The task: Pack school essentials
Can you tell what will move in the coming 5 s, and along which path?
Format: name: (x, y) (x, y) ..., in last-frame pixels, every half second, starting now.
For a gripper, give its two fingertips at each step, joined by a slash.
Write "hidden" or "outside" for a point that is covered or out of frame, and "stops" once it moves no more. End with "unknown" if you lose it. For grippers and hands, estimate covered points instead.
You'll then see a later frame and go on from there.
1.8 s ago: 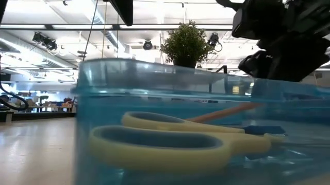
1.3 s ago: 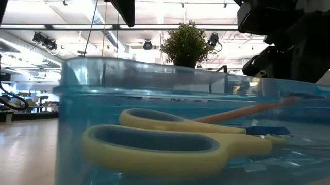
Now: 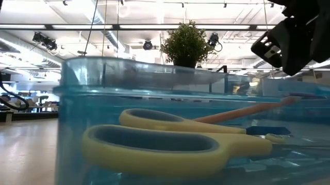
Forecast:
translucent blue pencil case: (204, 128) (204, 128) (195, 128) (185, 127) (160, 124) (149, 123) (148, 123) (149, 122) (149, 121) (150, 120) (131, 122)
yellow-handled scissors: (200, 144) (200, 144) (187, 142) (175, 141) (146, 133) (138, 129) (138, 129) (136, 129) (133, 128) (130, 127) (119, 120)
orange pencil with pink eraser: (217, 118) (217, 118) (208, 117) (199, 117) (168, 115) (154, 115) (154, 115) (152, 115) (150, 115) (148, 115) (140, 92)
pen with blue cap: (209, 132) (209, 132) (200, 131) (191, 130) (164, 126) (152, 124) (151, 124) (151, 125) (150, 125) (150, 125) (140, 125)
robot's left gripper: outside outside outside outside outside (118, 6)/(122, 2) outside outside outside outside outside
robot's right gripper: (316, 61)/(289, 74) outside outside outside (271, 108)/(245, 115) (248, 83)/(236, 89) (197, 82)/(190, 83) (201, 98)/(189, 96) (196, 108)/(189, 106) (197, 111)/(192, 110) (192, 87)/(189, 87)

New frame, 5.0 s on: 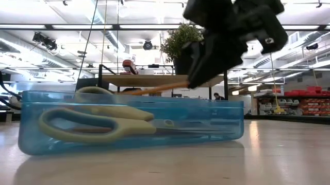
translucent blue pencil case: (131, 122) (131, 122) (131, 122) (131, 122) (132, 122) (138, 120) (156, 122) stops
yellow-handled scissors: (119, 120) (124, 126) (124, 126) (124, 126) (125, 126) (130, 125) (145, 126) stops
orange pencil with pink eraser: (140, 92) (138, 70) (154, 91) (166, 108) (167, 108) (174, 108) (178, 107) (174, 91) (165, 86) (164, 107) (163, 123)
pen with blue cap: (140, 125) (140, 125) (140, 125) (140, 125) (141, 125) (146, 124) (158, 125) stops
robot's right gripper: (192, 87)/(189, 87) (197, 60)/(195, 62) (218, 64)/(217, 69) (209, 60)/(208, 74) (210, 73)/(203, 84) (209, 101)/(203, 106) (214, 118)/(212, 120) (201, 105)/(200, 106) (188, 95)/(188, 98) (182, 89)/(181, 94) (193, 67)/(191, 81)

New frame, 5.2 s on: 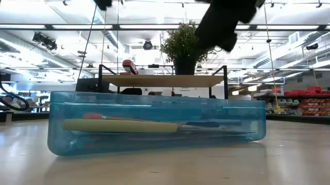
green and yellow crayon box: hidden hidden hidden hidden hidden hidden hidden hidden hidden (163, 77) (163, 55)
robot's left gripper: (103, 10)/(108, 6) (108, 39)/(111, 38) (88, 72)/(100, 63) (93, 99)/(103, 87) (103, 109)/(112, 99) (117, 118)/(128, 108) (124, 115)/(133, 106) (125, 113)/(126, 113) (140, 94)/(140, 94) (161, 55)/(161, 54) (153, 31)/(153, 31)
robot's right gripper: (197, 39)/(196, 52) (239, 28)/(241, 35) (238, 28)/(242, 34) (233, 34)/(239, 40) (229, 42)/(236, 46) (230, 43)/(237, 47) stops

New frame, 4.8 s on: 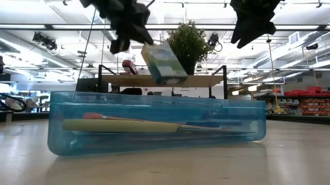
yellow-handled scissors: (145, 126) (145, 126) (145, 126) (145, 126) (145, 129) (144, 133) stops
green and yellow crayon box: (164, 64) (162, 42) (178, 56) (185, 68) (159, 83) (133, 112) (133, 112) (138, 112) stops
robot's left gripper: (152, 45)/(152, 45) (150, 19)/(150, 19) (152, 13)/(152, 12) (177, 40)/(177, 40) (151, 51)/(143, 50) (161, 45)/(147, 43) (95, 48)/(74, 30) (98, 91)/(90, 85) (143, 81)/(141, 78) (153, 11)/(153, 10) outside
robot's right gripper: (232, 43)/(238, 48) (233, 43)/(238, 48) (253, 40)/(256, 45) (278, 25)/(281, 34) (281, 23)/(284, 31) (280, 23)/(283, 31) (273, 21)/(276, 29) (273, 21)/(276, 29) (275, 21)/(278, 30) (249, 71)/(256, 79) (233, 97)/(244, 104)

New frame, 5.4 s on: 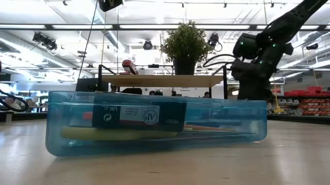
lavender sticky note pad: hidden hidden hidden hidden hidden (222, 43) (222, 63) (217, 78) (216, 99) (222, 122) (222, 125)
robot's left gripper: outside outside outside outside outside outside (137, 2)/(137, 1) (137, 3)/(137, 1) (120, 25)/(121, 24) (123, 51)/(126, 49) (121, 75)/(125, 71)
robot's right gripper: (237, 103)/(244, 110) (233, 119)/(237, 123) (234, 122)/(237, 124) (239, 118)/(239, 118) (238, 90)/(238, 90) (247, 54)/(247, 54) (253, 56)/(254, 56) (241, 73)/(241, 73) (231, 68)/(234, 79) (232, 67)/(233, 80) (288, 44)/(281, 64)

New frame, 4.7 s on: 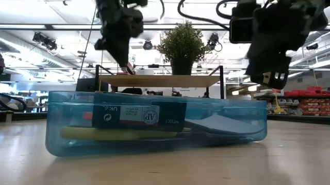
translucent blue pencil case: (156, 123) (156, 123) (156, 123) (156, 123) (158, 123) (171, 125) (176, 118) (181, 115) (185, 114) (190, 108) (191, 111)
yellow-handled scissors: (144, 133) (144, 133) (144, 133) (145, 134) (146, 134) (159, 137) (161, 130) (166, 128) (170, 126) (174, 118) (171, 124)
orange pencil with pink eraser: (160, 124) (160, 124) (160, 124) (161, 124) (163, 124) (172, 124) (176, 118) (181, 116) (184, 114) (185, 104) (184, 108)
green and yellow crayon box: (139, 112) (139, 112) (139, 112) (139, 112) (140, 112) (151, 110) (158, 107) (167, 106) (173, 104) (176, 97) (172, 103)
lavender sticky note pad: (222, 125) (222, 125) (222, 125) (223, 125) (228, 126) (244, 126) (239, 123) (240, 122) (243, 122) (244, 121) (249, 123)
robot's left gripper: (123, 64)/(126, 62) (122, 78)/(126, 73) (118, 99)/(121, 94) (128, 103)/(131, 98) (129, 112)/(132, 110) (137, 94)/(137, 94) (141, 82)/(142, 81) (144, 82)/(144, 82) (144, 82)/(144, 81) (154, 72)/(155, 71) (154, 70)/(155, 69)
robot's right gripper: (248, 59)/(247, 75) (318, 36)/(306, 60) (322, 42)/(310, 64) (323, 41)/(310, 64) (312, 39)/(299, 61) (287, 52)/(279, 71) (324, 17)/(303, 46) (248, 52)/(236, 76) (238, 94)/(232, 105) (223, 102)/(221, 110) (203, 80)/(203, 91)

